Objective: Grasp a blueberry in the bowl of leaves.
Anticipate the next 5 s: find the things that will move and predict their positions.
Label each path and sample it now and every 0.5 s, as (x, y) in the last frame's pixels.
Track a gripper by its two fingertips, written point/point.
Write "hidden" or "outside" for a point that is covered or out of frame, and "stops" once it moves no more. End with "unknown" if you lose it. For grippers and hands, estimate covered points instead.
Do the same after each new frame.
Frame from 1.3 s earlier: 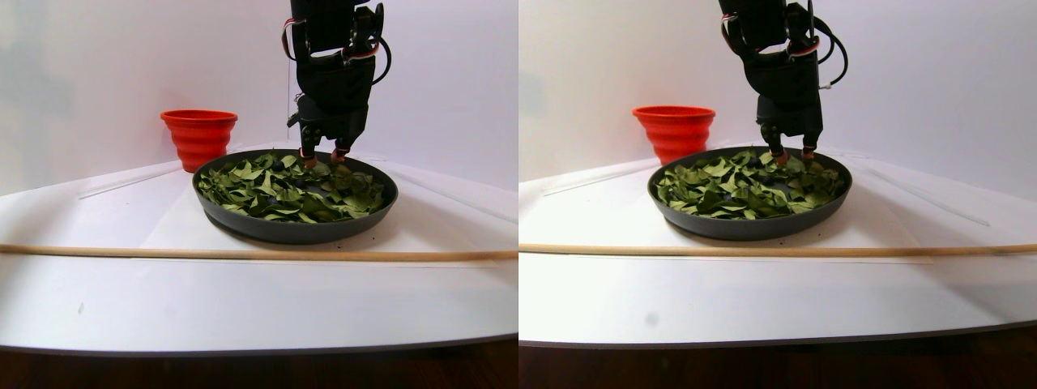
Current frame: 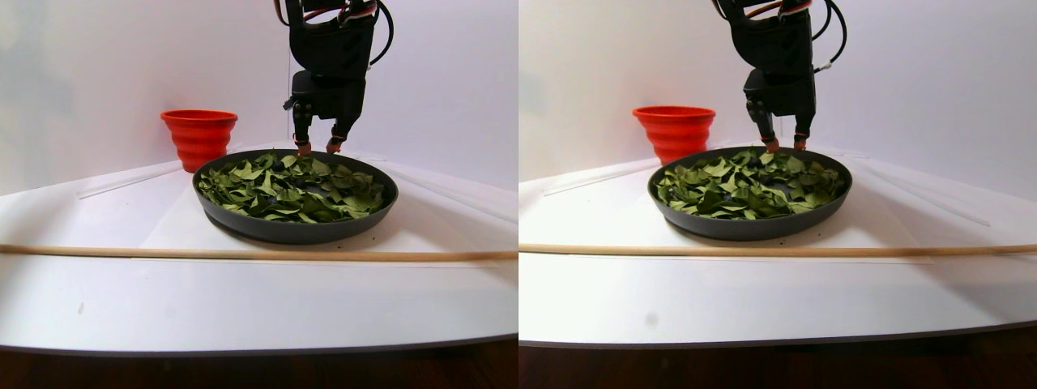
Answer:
gripper: (305, 156)/(332, 154) (294, 164)/(324, 162) (288, 165)/(319, 162) (287, 167)/(317, 165) (288, 173)/(317, 171) (288, 178)/(316, 178) (288, 182)/(315, 182) stops

